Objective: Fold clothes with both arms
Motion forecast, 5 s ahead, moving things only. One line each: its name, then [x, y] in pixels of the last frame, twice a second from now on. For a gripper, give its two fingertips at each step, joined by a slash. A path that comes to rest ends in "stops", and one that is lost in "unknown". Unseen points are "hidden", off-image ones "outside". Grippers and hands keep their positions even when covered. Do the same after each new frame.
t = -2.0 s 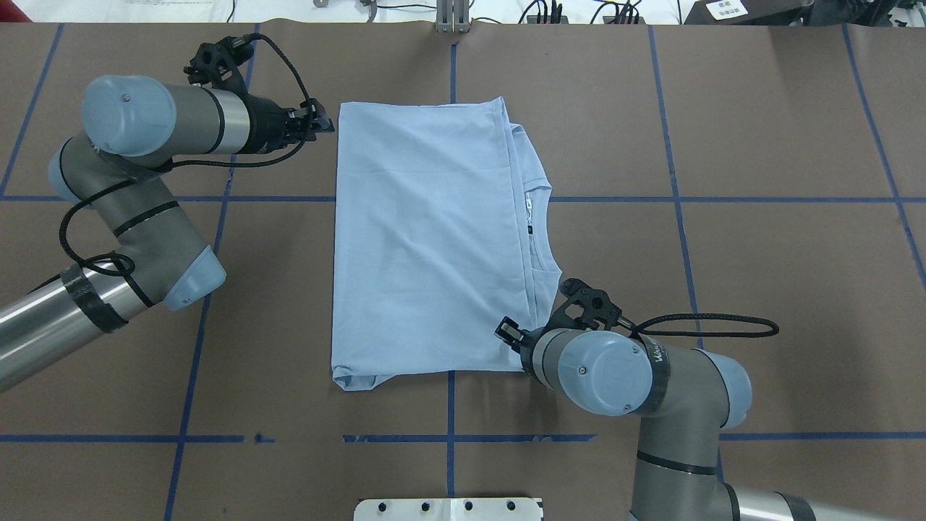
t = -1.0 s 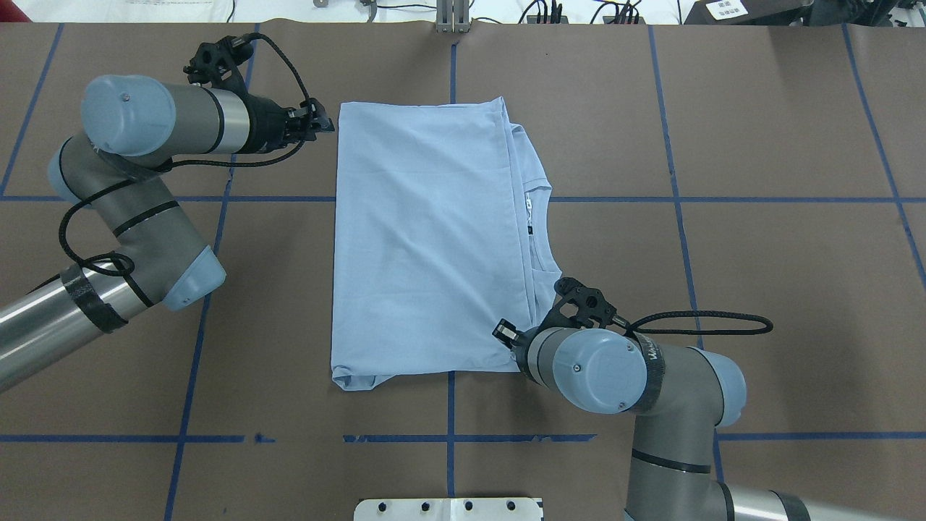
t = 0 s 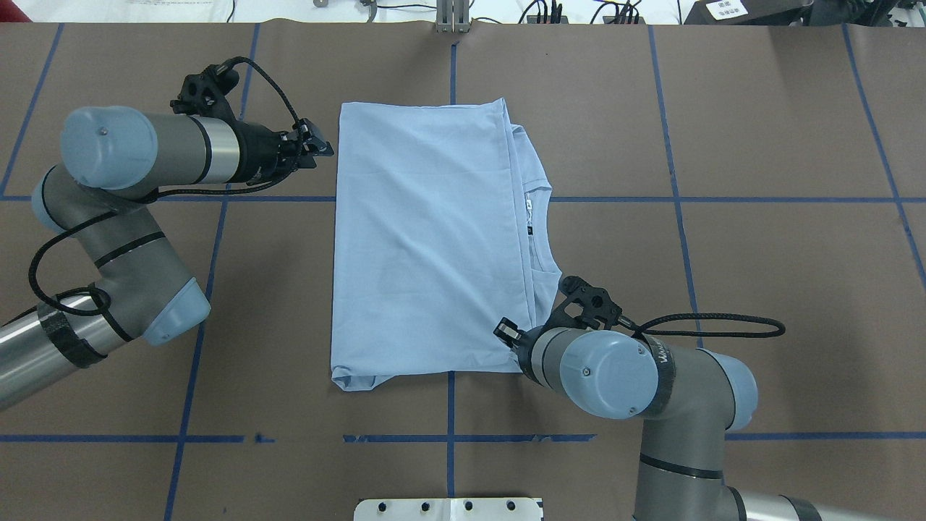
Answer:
light blue t-shirt: [435, 240] [435, 240] [435, 240] [435, 240] [437, 244] [441, 250] [441, 253] [441, 253] [441, 253] [441, 253] [448, 300]
robot's left gripper: [315, 160]/[331, 148] [314, 161]/[330, 150] [313, 162]/[329, 150] [313, 162]/[329, 151] [311, 183]/[327, 171] [321, 296]/[340, 280] [330, 370]/[353, 351] [323, 391]/[347, 372] [336, 397]/[351, 385] [351, 375]/[351, 375] [360, 434]/[361, 433]
robot's right gripper: [517, 344]/[518, 346] [514, 331]/[535, 346] [509, 331]/[533, 348] [519, 338]/[521, 339] [518, 338]/[520, 339] [519, 347]/[521, 348] [517, 351]/[519, 352] [515, 351]/[517, 352] [516, 351]/[517, 352] [516, 350]/[517, 351] [535, 374]/[537, 375]

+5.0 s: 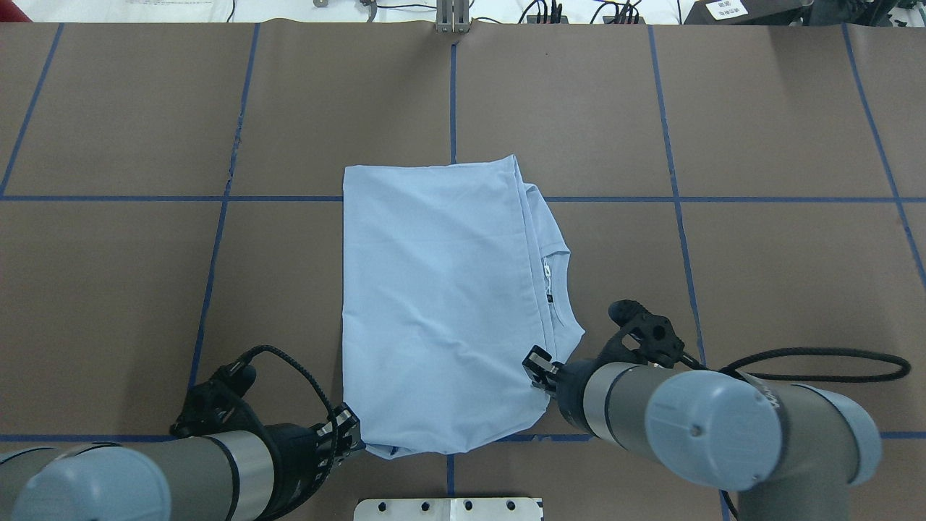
light blue t-shirt: [449, 305] [451, 294] [454, 281] [454, 272] [449, 250] stops
robot's left gripper: [360, 439]/[361, 438] [360, 373]/[360, 373] [349, 262]/[349, 262] [339, 224]/[339, 224] [335, 155]/[339, 153] [297, 118]/[333, 103] [155, 109]/[204, 111] outside outside outside outside
robot's right gripper: [537, 377]/[539, 378] [549, 346]/[551, 348] [535, 261]/[536, 263] [525, 226]/[526, 227] [507, 175]/[511, 178] [530, 106]/[565, 125] [681, 86]/[728, 102] [869, 143]/[924, 143] outside outside outside

